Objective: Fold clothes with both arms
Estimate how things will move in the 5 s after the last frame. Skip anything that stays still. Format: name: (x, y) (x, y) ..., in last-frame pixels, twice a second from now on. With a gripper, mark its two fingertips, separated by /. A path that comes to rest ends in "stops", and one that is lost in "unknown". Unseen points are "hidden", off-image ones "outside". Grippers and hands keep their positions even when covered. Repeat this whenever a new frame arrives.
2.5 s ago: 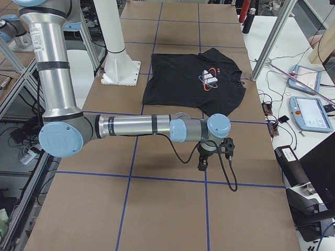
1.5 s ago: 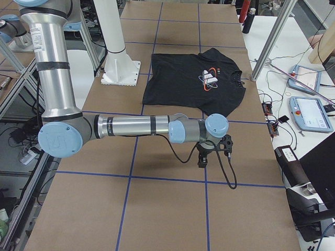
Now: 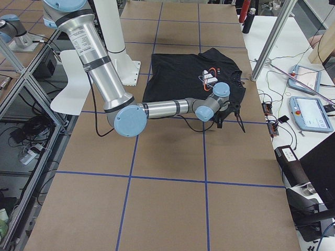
robot's left gripper: outside outside outside outside outside outside outside outside (201, 9)/(199, 11) (203, 23)/(202, 26) (207, 35)/(207, 38)
robot's right gripper: (220, 116)/(219, 127) (220, 115)/(219, 125) (221, 117)/(220, 124) (220, 119)/(220, 121) (220, 111)/(220, 111) (220, 94)/(220, 94) (220, 89)/(220, 89) (219, 88)/(219, 88) (217, 81)/(214, 88) (205, 77)/(202, 88) (206, 73)/(202, 84)

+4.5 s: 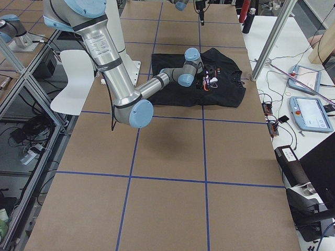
robot's left gripper: (203, 24)/(202, 26) (207, 35)/(207, 38) (212, 38)/(212, 41) (211, 43)/(212, 45) (212, 45)/(213, 48) (213, 47)/(213, 49) (212, 47)/(213, 49) (212, 48)/(213, 49) (212, 48)/(213, 49) (215, 48)/(215, 48) (216, 54)/(216, 54)
robot's right gripper: (205, 77)/(202, 88) (206, 73)/(203, 84) (206, 76)/(202, 88) (204, 81)/(199, 93) stops

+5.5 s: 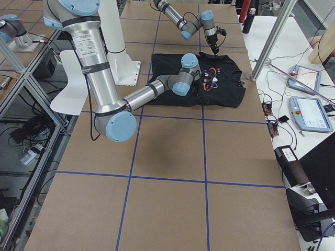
robot's left gripper: (216, 58)/(216, 58) (215, 57)/(217, 59) (208, 51)/(211, 53) (203, 47)/(206, 48) stops
robot's right gripper: (202, 83)/(198, 95) (201, 81)/(196, 93) (190, 79)/(183, 90) (171, 90)/(163, 100) (155, 98)/(147, 107) (149, 97)/(142, 106) (146, 98)/(142, 104) (146, 99)/(142, 104) (145, 99)/(141, 104) (144, 99)/(141, 104) (143, 101)/(142, 102)

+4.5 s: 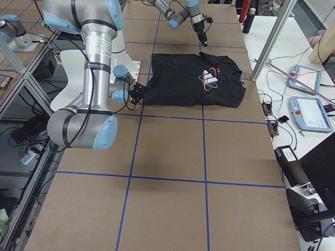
robot's left gripper: (203, 46)/(206, 47) (203, 46)/(206, 47) (203, 46)/(205, 47) (192, 44)/(195, 44) (172, 44)/(175, 45) (159, 49)/(163, 50) (154, 51)/(157, 53) (152, 53)/(155, 54) (152, 54)/(154, 55) (153, 54)/(154, 55) (151, 52)/(151, 52)
robot's right gripper: (144, 99)/(141, 104) (143, 101)/(142, 102) (143, 100)/(143, 100) (141, 96)/(141, 96) (138, 94)/(138, 94) stops

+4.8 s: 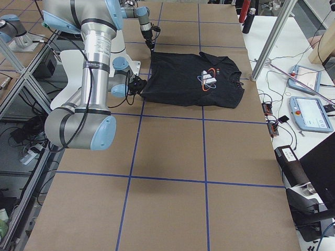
black printed T-shirt: (193, 79) (190, 78) (188, 77) (190, 77) (192, 76) (197, 76) (201, 76) (206, 76) stops
robot's left gripper: (153, 54)/(153, 54) (148, 48)/(148, 48) (146, 42)/(146, 42) (146, 38)/(146, 38) (158, 36)/(158, 36) (178, 36)/(178, 36) (191, 37)/(191, 37) (202, 37)/(202, 37) (206, 38)/(206, 38) (209, 42)/(209, 42) (210, 44)/(210, 44)
robot's right gripper: (138, 94)/(138, 94) (139, 93)/(139, 93) (138, 91)/(138, 91) (142, 89)/(142, 89) (154, 86)/(154, 86) (172, 85)/(172, 85) (189, 89)/(189, 89) (207, 87)/(207, 87) (214, 87)/(214, 87) (218, 91)/(218, 91) (222, 94)/(222, 94)

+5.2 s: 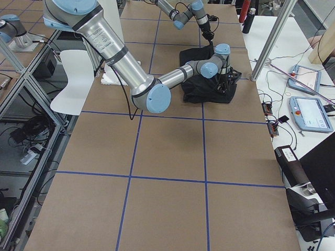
black printed T-shirt: (207, 76) (207, 76) (208, 76) (208, 76) (208, 76) (208, 76) (208, 76) (207, 77) (206, 78) (199, 80) (187, 83)
robot's right gripper: (224, 94)/(224, 94) (225, 94)/(225, 94) (226, 92)/(225, 93) (224, 86)/(219, 91) (203, 88)/(199, 94) (195, 90)/(190, 97) (191, 93)/(187, 99) (188, 97)/(187, 98) (186, 97)/(186, 97) (179, 98)/(178, 98) (155, 93)/(155, 93)

